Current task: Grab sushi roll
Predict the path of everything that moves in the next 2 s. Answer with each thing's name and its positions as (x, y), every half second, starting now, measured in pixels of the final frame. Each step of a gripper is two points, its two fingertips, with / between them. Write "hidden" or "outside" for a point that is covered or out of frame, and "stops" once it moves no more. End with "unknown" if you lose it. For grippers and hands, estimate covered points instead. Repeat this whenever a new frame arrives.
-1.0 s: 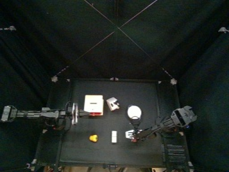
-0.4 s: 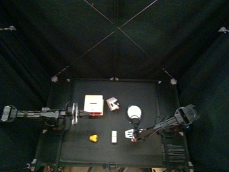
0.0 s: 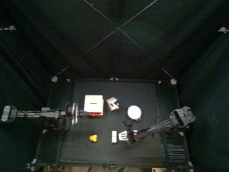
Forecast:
right gripper: (122, 138)/(131, 136) (114, 139)/(124, 137) (113, 139)/(122, 137) stops

